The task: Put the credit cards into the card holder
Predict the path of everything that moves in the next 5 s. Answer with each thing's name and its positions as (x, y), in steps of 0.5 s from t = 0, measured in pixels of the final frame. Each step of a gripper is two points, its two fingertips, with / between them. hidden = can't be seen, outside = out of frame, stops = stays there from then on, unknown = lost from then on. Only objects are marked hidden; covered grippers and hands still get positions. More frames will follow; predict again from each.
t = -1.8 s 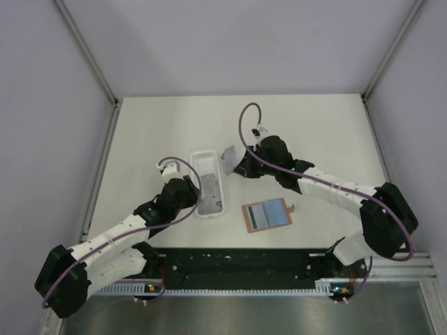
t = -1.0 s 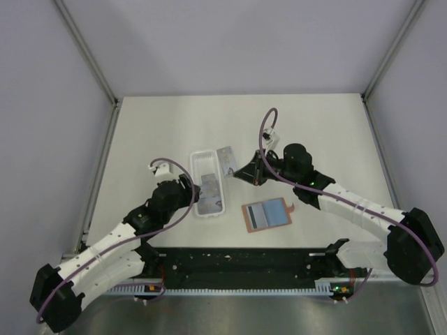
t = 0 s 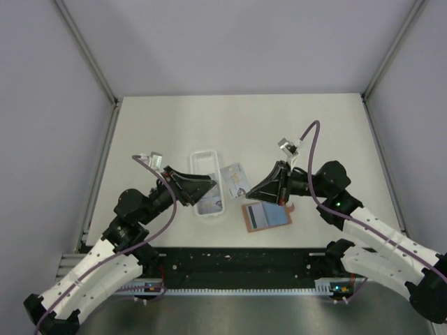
silver credit card: (235, 180) (239, 179) (238, 183) (238, 184) (238, 184) (240, 183) (245, 179) (252, 175) (259, 171) stops
silver credit card: (235, 180) (239, 179) (238, 183) (238, 184) (238, 184) (237, 183) (230, 184) (218, 187) (206, 190) (198, 193) (198, 195)
robot's left gripper: (209, 176)/(214, 180) (214, 174)/(219, 178) (218, 168)/(222, 172) (222, 167)/(224, 170) (223, 169)/(223, 169) (220, 170)/(220, 170) (216, 167)/(216, 167) (198, 166)/(198, 166) (196, 180)/(196, 180) (190, 185)/(190, 185) (184, 186)/(185, 186)
robot's right gripper: (246, 194)/(246, 194) (249, 193)/(249, 193) (248, 196)/(248, 196) (247, 197)/(247, 197) (247, 197)/(247, 197) (249, 194)/(249, 194) (251, 189)/(251, 189) (260, 179)/(260, 179) (263, 183)/(263, 183) stops

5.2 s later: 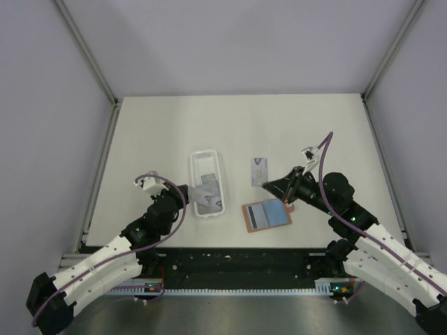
silver credit card: (259, 172) (256, 175) (244, 184) (247, 188) (251, 192) (254, 193) (282, 173) (301, 156) (298, 152) (298, 156) (291, 176)
silver credit card: (200, 195) (208, 197) (209, 198) hidden hidden hidden hidden hidden hidden hidden hidden
robot's left gripper: (184, 186)/(186, 186) (184, 186)/(194, 182) (220, 170)/(228, 176) (242, 185)/(242, 185) (249, 194)/(249, 194) (251, 195)/(251, 195) (235, 182)/(238, 191) (230, 181)/(235, 188) (229, 182)/(234, 187) (226, 183)/(232, 188) (229, 186)/(238, 188)
robot's right gripper: (264, 184)/(264, 184) (261, 187)/(261, 187) (251, 195)/(251, 195) (250, 196)/(250, 196) (254, 194)/(255, 190) (255, 192)/(255, 192) (285, 172)/(285, 172) (312, 153)/(312, 153) (300, 151)/(300, 151) (299, 151)/(299, 151) (289, 177)/(289, 177)

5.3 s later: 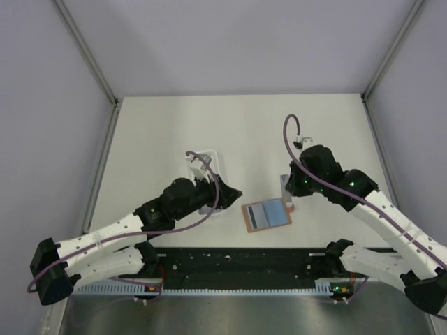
silver credit card: (286, 188) (287, 199) (286, 202) (285, 204) (284, 206) (283, 208) (285, 208) (289, 209) (291, 211) (288, 213) (287, 214)
robot's left gripper: (232, 190)/(241, 192) (244, 197)/(252, 201) (243, 197)/(251, 201) (241, 199)/(250, 202) (241, 198)/(250, 202) (241, 198)/(250, 202) (241, 198)/(250, 202) (243, 203)/(252, 207) (242, 206)/(250, 210) (240, 209)/(248, 212) (244, 212)/(252, 216)
robot's right gripper: (287, 187)/(287, 187) (288, 209)/(288, 209) (282, 206)/(282, 206) (280, 209)/(282, 209) (281, 207)/(286, 206) (280, 204)/(282, 204) (279, 206)/(279, 206) (287, 203)/(287, 203) (292, 205)/(292, 205) (290, 210)/(290, 210) (287, 211)/(287, 211)

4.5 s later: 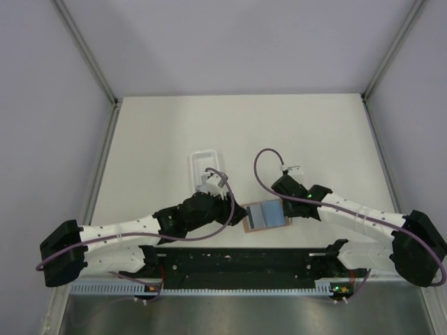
silver credit card: (288, 213) (287, 214) (287, 216) (284, 216) (282, 216) (281, 216) (279, 212) (273, 217) (270, 219) (272, 218) (273, 217)
brown card holder with blue sleeves: (266, 215) (264, 216) (263, 216) (262, 216) (261, 216) (259, 217) stops
robot's left gripper: (239, 209)/(248, 212) (246, 213)/(254, 217) (272, 211)/(272, 211) (276, 215)/(276, 215) (275, 215)/(275, 215) (265, 215)/(265, 215) (259, 218)/(259, 218) (259, 218)/(259, 218) (257, 218)/(257, 218) (235, 222)/(235, 222) (233, 217)/(233, 217)
robot's right gripper: (290, 210)/(290, 210) (287, 211)/(287, 211) (287, 214)/(287, 214) (285, 212)/(285, 212) (283, 214)/(283, 214) (282, 213)/(282, 213) (282, 212)/(282, 212) (269, 215)/(269, 215) (270, 216)/(270, 216) (272, 215)/(272, 215) (275, 208)/(275, 208)

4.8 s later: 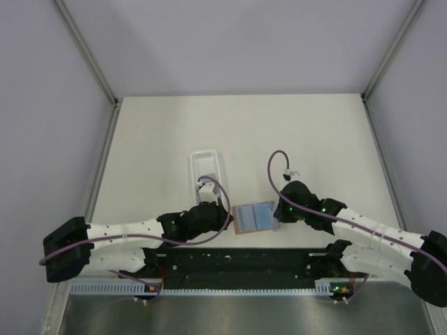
silver credit card: (275, 217) (269, 216) (269, 214) (273, 213) (262, 214) (263, 214) (264, 214) (262, 215) (259, 216) (257, 216) (255, 217)
robot's left gripper: (232, 217)/(232, 217) (238, 219)/(238, 219) (245, 220)/(245, 220) (242, 222)/(242, 222) (235, 223)/(235, 223) stops
robot's right gripper: (275, 214)/(275, 214) (265, 206)/(265, 206) (269, 212)/(269, 212) (271, 205)/(271, 205) (260, 213)/(260, 213) (262, 211)/(262, 211) (263, 211)/(263, 211) (261, 210)/(261, 210) (261, 212)/(261, 212) (259, 213)/(259, 213) (257, 212)/(257, 212)

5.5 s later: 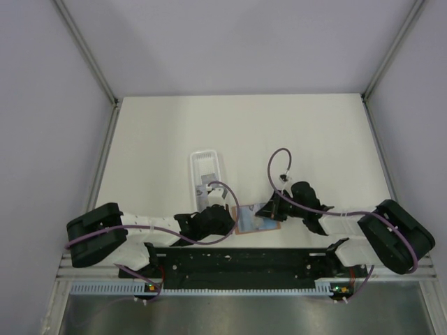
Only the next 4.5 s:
robot's left gripper: (235, 223)/(235, 223) (235, 223)/(235, 223) (235, 223)/(235, 223) (234, 224)/(234, 224) (235, 224)/(235, 224) (235, 224)/(235, 224) (235, 224)/(235, 224) (231, 219)/(231, 219) (192, 194)/(201, 191) (185, 200)/(195, 196)
robot's right gripper: (256, 213)/(256, 213) (252, 215)/(252, 215) (247, 215)/(248, 215) (248, 210)/(256, 210) (260, 213)/(260, 213) (256, 214)/(256, 214) (252, 216)/(252, 216) (257, 203)/(264, 202) (232, 184)/(241, 182) (204, 185)/(211, 182)

